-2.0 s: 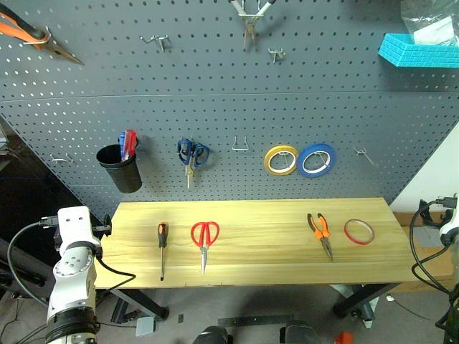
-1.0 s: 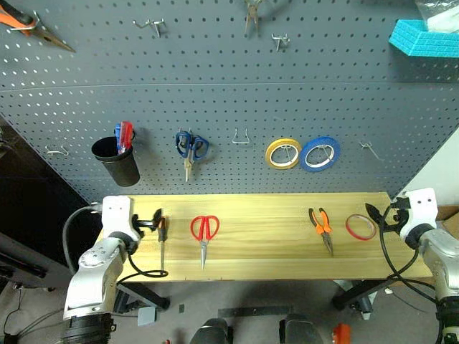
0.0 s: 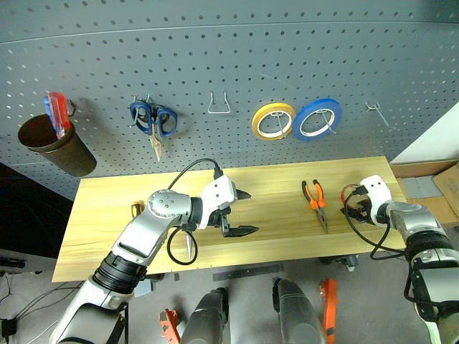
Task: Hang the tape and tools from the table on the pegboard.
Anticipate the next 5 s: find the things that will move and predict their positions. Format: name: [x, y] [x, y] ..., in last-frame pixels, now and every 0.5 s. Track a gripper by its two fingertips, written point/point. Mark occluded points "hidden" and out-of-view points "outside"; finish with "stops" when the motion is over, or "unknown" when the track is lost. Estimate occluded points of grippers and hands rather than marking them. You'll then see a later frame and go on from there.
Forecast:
red tape roll: [355, 199] [352, 199] [369, 173] [385, 123] [383, 119] [356, 116] [354, 114] [350, 111] stops
orange and black pliers: [316, 203] [315, 201] [315, 201] [314, 200] [312, 199] [311, 199] [309, 198] [304, 195] [301, 187] [286, 170] [252, 127]
red scissors: [188, 221] [188, 219] [188, 219] [187, 219] [186, 219] [185, 219] [184, 219] [180, 220] stops
black and orange screwdriver: [140, 229] [141, 226] [141, 225] [141, 226] [138, 229] [137, 229] [136, 230] [132, 233] stops
left gripper: [252, 196]/[260, 229] [260, 196]/[266, 231] [278, 176]/[287, 213] [277, 151]/[296, 184] [276, 147]/[296, 179] [259, 154]/[277, 184] [230, 177]/[240, 206] [231, 178]/[241, 207] [220, 180]/[233, 207] [194, 181]/[212, 204] [158, 173]/[184, 190]
right gripper: [340, 209]/[359, 199] [342, 206]/[349, 201] [351, 186]/[357, 182] [357, 136]/[365, 132] [359, 135]/[370, 131] [326, 169]/[350, 163] [300, 200]/[318, 193] [299, 197]/[309, 194] [295, 190]/[305, 188] [277, 174]/[290, 173] [237, 133]/[257, 136]

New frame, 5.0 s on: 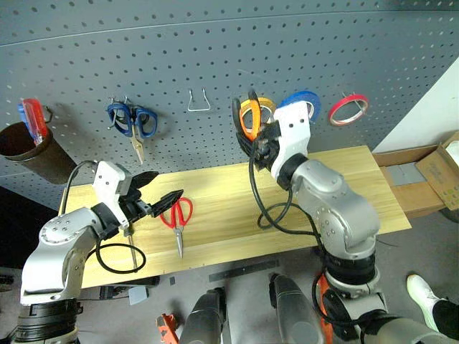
red tape roll: [349, 110] [359, 117] [356, 117] [355, 116] [354, 116] [353, 116] [351, 116] [351, 116] [354, 117] [360, 119] [366, 122]
orange and black pliers: [252, 127] [203, 57] [197, 44] [205, 84] [206, 90] [206, 90] [205, 91] [206, 91] [209, 91] [215, 91] [222, 90]
red scissors: [177, 221] [182, 219] [181, 219] [181, 219] [181, 219] [181, 219] [181, 219] [182, 218] [177, 207] [163, 182] [148, 156]
black and orange screwdriver: [130, 234] [135, 229] [134, 229] [133, 229] [133, 229] [133, 229] [133, 229] [133, 229] [135, 229] [138, 227] [142, 225]
left gripper: [158, 173]/[184, 190] [148, 166]/[174, 186] [156, 163]/[182, 184] [163, 158]/[188, 180] [166, 168]/[192, 187] [169, 211]/[197, 219] [168, 231]/[197, 233] [173, 228]/[189, 229] [172, 218]/[178, 218] [157, 196]/[164, 197] [143, 174]/[151, 176]
right gripper: [237, 133]/[257, 136] [185, 63]/[206, 68] [180, 50]/[199, 57] [192, 89]/[209, 92] [199, 100]/[225, 97] [234, 169]/[265, 146] [219, 234]/[235, 201] [223, 229]/[238, 197] [232, 223]/[245, 188] [244, 214]/[254, 176] [256, 206]/[263, 163]

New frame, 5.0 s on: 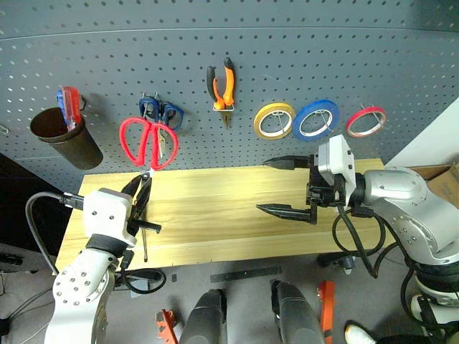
red tape roll: [366, 122] [366, 123] [366, 122] [366, 123] [363, 121] [359, 120] [354, 117] [352, 116] [354, 119] [360, 127] [353, 128]
orange and black pliers: [222, 90] [223, 90] [222, 90] [222, 90] [219, 90] [215, 90] [207, 90] [205, 90] [209, 91] [222, 95] [217, 98]
red scissors: [148, 156] [151, 136] [165, 133] [163, 135] [153, 127] [151, 126] [146, 128] [138, 130] [143, 130] [156, 129] [154, 133]
black and orange screwdriver: [142, 225] [142, 225] [142, 225] [142, 225] [141, 225] [138, 226] [132, 229] [118, 223] [85, 183] [39, 107] [16, 61]
left gripper: [143, 174]/[151, 176] [142, 153]/[151, 156] [157, 149]/[164, 153] [156, 152]/[164, 155] [140, 204]/[176, 209] [112, 213]/[142, 216] [118, 215]/[138, 216] [112, 211]/[120, 210] [76, 173]/[88, 172] [27, 102]/[44, 99] [0, 34]/[11, 31]
right gripper: [256, 206]/[263, 163] [255, 198]/[263, 156] [247, 187]/[256, 144] [241, 173]/[253, 129] [243, 191]/[259, 157] [203, 195]/[228, 174] [191, 209]/[212, 188] [191, 201]/[212, 176] [190, 192]/[207, 158] [186, 194]/[195, 150] [180, 188]/[191, 145]

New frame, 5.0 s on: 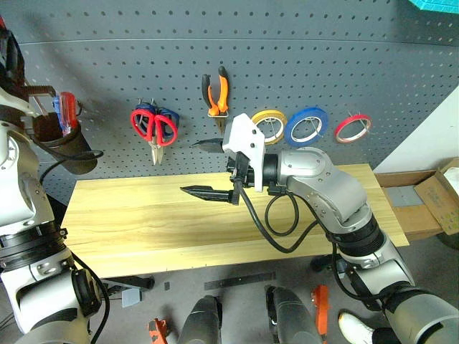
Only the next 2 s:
red tape roll: [353, 128] [354, 129] [349, 131] [344, 134] [339, 138]
orange and black pliers: [217, 98] [218, 99] [216, 104] [214, 108] [213, 115]
red scissors: [154, 133] [156, 133] [156, 136] [156, 140] [157, 145]
black and orange screwdriver: [16, 61] [26, 77] [36, 98] [46, 119] [56, 134]
left gripper: [0, 34]/[11, 31] [14, 70]/[30, 67] [72, 107]/[97, 108] [129, 144]/[163, 148] [162, 178]/[202, 183]
right gripper: [180, 188]/[191, 145] [172, 148]/[191, 107] [206, 172]/[224, 136] [239, 195]/[256, 165] [263, 209]/[280, 185]

